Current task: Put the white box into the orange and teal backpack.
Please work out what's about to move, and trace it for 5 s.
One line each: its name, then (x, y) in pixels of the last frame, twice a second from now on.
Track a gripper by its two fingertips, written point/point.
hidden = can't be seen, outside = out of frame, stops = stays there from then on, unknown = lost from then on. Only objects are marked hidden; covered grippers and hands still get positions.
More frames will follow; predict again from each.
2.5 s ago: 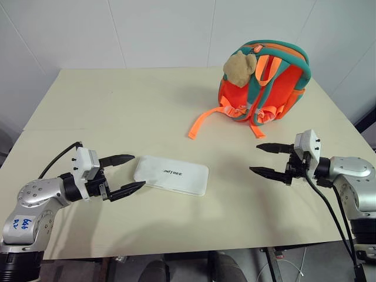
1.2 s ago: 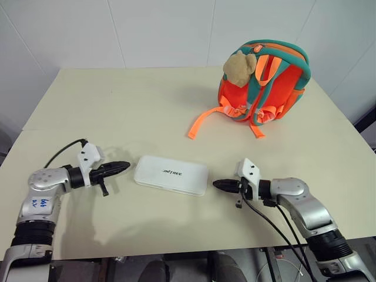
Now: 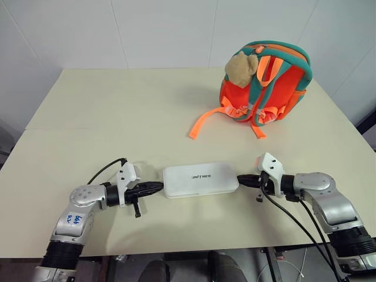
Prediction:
white box: (201, 180) (202, 181) (203, 181) (204, 181) (203, 184) (202, 189) (199, 190) (194, 191) stops
left gripper: (164, 186)/(163, 184) (165, 187)/(164, 185) (165, 189)/(162, 185) (168, 186)/(160, 177) (180, 183)/(171, 176) (193, 181)/(185, 178) (183, 187)/(174, 183) (157, 199)/(150, 196) (157, 208)/(151, 206) (168, 199)/(162, 199) (170, 192)/(164, 193)
right gripper: (237, 179)/(237, 177) (238, 185)/(239, 182) (240, 185)/(242, 181) (239, 180)/(245, 172) (231, 183)/(239, 173) (225, 184)/(234, 173) (221, 186)/(231, 174) (217, 187)/(227, 175) (216, 188)/(227, 176) (217, 190)/(227, 177) (224, 181)/(234, 170)

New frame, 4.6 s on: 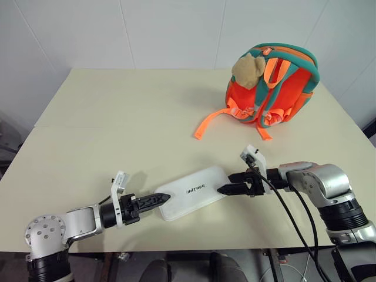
white box: (194, 192) (191, 190) (186, 186) (177, 182) (174, 181) (173, 182) (173, 182) (173, 182) (157, 170) (140, 159) (127, 149)
orange and teal backpack: (272, 85) (270, 84) (268, 83) (264, 81) (261, 79) (259, 79) (256, 79) (257, 77) (249, 80) (238, 91) (216, 130)
tan plush zipper charm: (248, 71) (247, 70) (245, 69) (240, 67) (236, 65) (232, 64) (228, 63) (229, 59) (217, 64) (203, 79) (188, 123)
left gripper: (171, 196)/(164, 197) (170, 191)/(163, 193) (167, 188)/(161, 189) (160, 184)/(154, 185) (157, 184)/(151, 186) (156, 187)/(151, 188) (157, 187)/(152, 188) (157, 187)/(152, 188) (141, 177)/(135, 178) (125, 167)/(119, 168) (111, 160)/(104, 160)
right gripper: (217, 190)/(227, 177) (226, 178)/(237, 167) (238, 164)/(248, 154) (258, 132)/(270, 123) (258, 101)/(273, 93) (239, 99)/(258, 92) (234, 95)/(255, 90) (236, 87)/(253, 88) (227, 91)/(238, 93) (220, 105)/(227, 107) (225, 150)/(232, 146)

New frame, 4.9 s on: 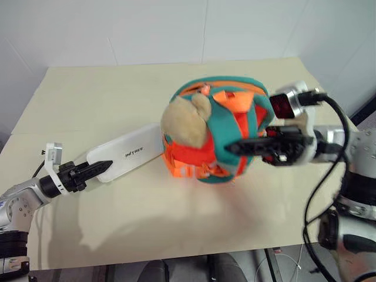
white box: (129, 152) (119, 137) (116, 106) (135, 106) (134, 102) (157, 124) (179, 122) hidden hidden hidden hidden
orange and teal backpack: (217, 128) (215, 138) (213, 140) (212, 139) (211, 137) (213, 138) (216, 139) (218, 139) (216, 139) (213, 139) (213, 139)
tan plush zipper charm: (186, 120) (196, 134) (187, 138) (185, 135) (184, 131) (187, 131) (189, 134) (187, 133) (187, 134) (192, 135) (184, 129)
left gripper: (113, 162)/(107, 163) (103, 151)/(95, 151) (92, 130)/(80, 132) (112, 129)/(92, 125) (112, 126)/(91, 118) (136, 143)/(124, 131) (162, 139)/(154, 125) (188, 142)/(183, 128) (182, 147)/(176, 124) (189, 150)/(180, 120) (177, 137)/(171, 121)
right gripper: (224, 148)/(231, 143) (229, 159)/(234, 157) (218, 163)/(224, 162) (214, 163)/(220, 161) (213, 162)/(219, 160) (213, 162)/(218, 161) (212, 163)/(217, 162) (209, 163)/(215, 162) stops

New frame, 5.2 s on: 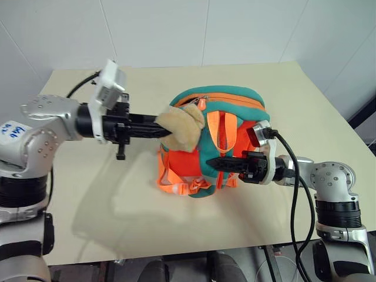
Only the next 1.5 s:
tan plush zipper charm: (181, 127) (143, 127) (148, 155) (144, 164)
left gripper: (172, 132)/(167, 121) (137, 131)/(132, 121) (144, 158)/(141, 151) (138, 173)/(132, 158)
right gripper: (206, 162)/(211, 161) (205, 164)/(211, 162) (206, 165)/(212, 164) (220, 157)/(225, 149)

